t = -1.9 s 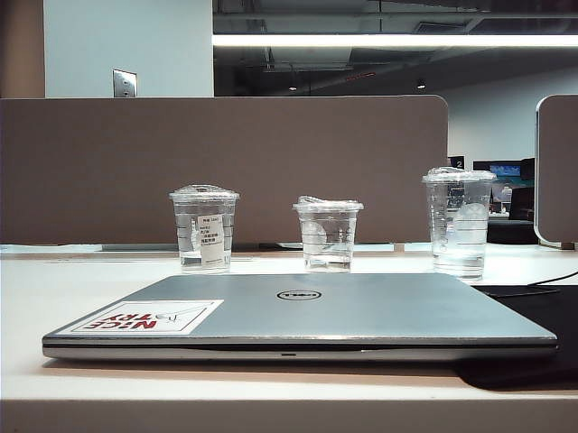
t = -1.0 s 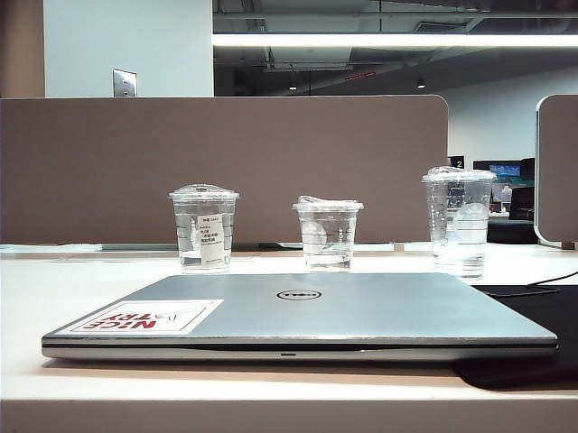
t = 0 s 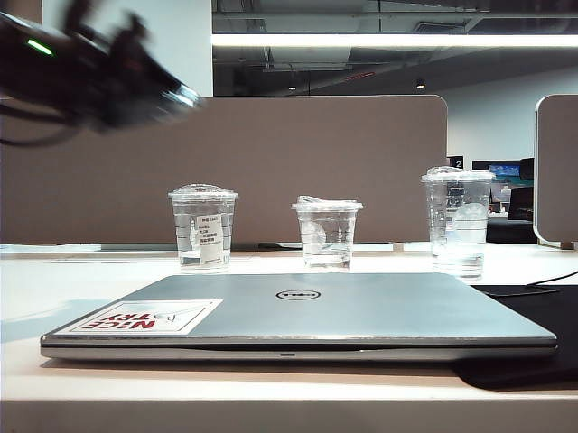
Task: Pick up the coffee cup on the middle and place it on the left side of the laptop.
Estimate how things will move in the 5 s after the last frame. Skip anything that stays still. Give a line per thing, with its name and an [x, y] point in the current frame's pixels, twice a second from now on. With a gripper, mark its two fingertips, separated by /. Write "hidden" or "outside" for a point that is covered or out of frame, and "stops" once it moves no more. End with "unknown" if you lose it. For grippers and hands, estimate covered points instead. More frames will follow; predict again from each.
short clear plastic cup with lid: [328, 234] [328, 234] [328, 234] [328, 234] [328, 234] [328, 234] [327, 234] [326, 233] [328, 227] [338, 198] [335, 148]
robot's left gripper: [197, 115]/[214, 104] [269, 239]/[317, 234] [290, 250]/[337, 245] [303, 258]/[349, 255] [307, 256]/[352, 253] [316, 256]/[360, 251] [316, 255]/[359, 250] [318, 252]/[352, 249] [321, 244]/[354, 241] [335, 217]/[365, 212] [331, 164]/[359, 156]

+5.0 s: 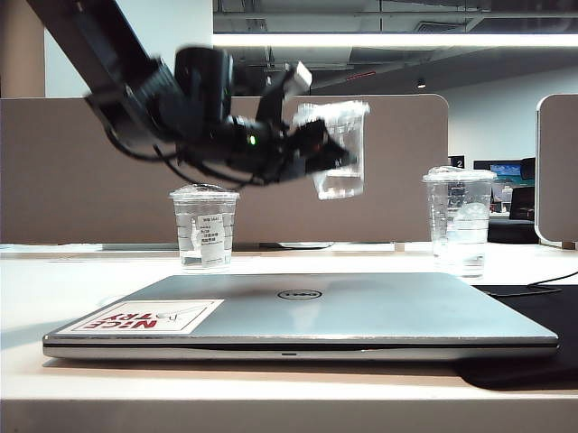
short clear plastic cup with lid: [335, 148] [271, 123] [188, 144] [107, 178] [61, 208] [63, 237] [66, 254] [68, 256] [79, 256] stops
robot's left gripper: [331, 164]/[359, 157] [270, 143]/[298, 134] [173, 136]/[207, 129] [101, 203]/[143, 199] [47, 226]/[94, 220] [52, 256]/[99, 249] [54, 272]/[101, 265] [49, 272]/[106, 264] [55, 272]/[109, 263] [17, 282]/[80, 270] [50, 249]/[81, 235]

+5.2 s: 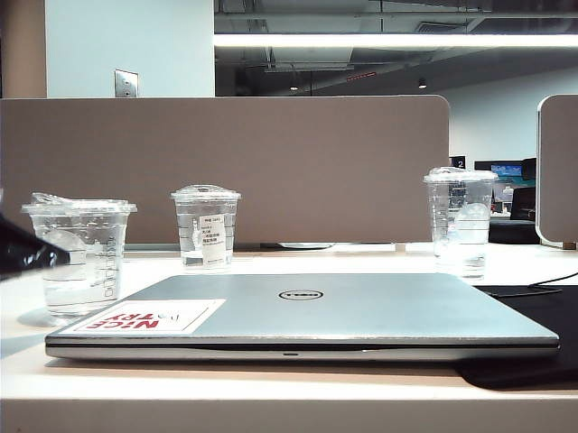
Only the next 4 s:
robot's left gripper: [68, 253]/[69, 253] [70, 180]/[72, 178] [18, 134]/[21, 132] outside outside outside outside outside outside

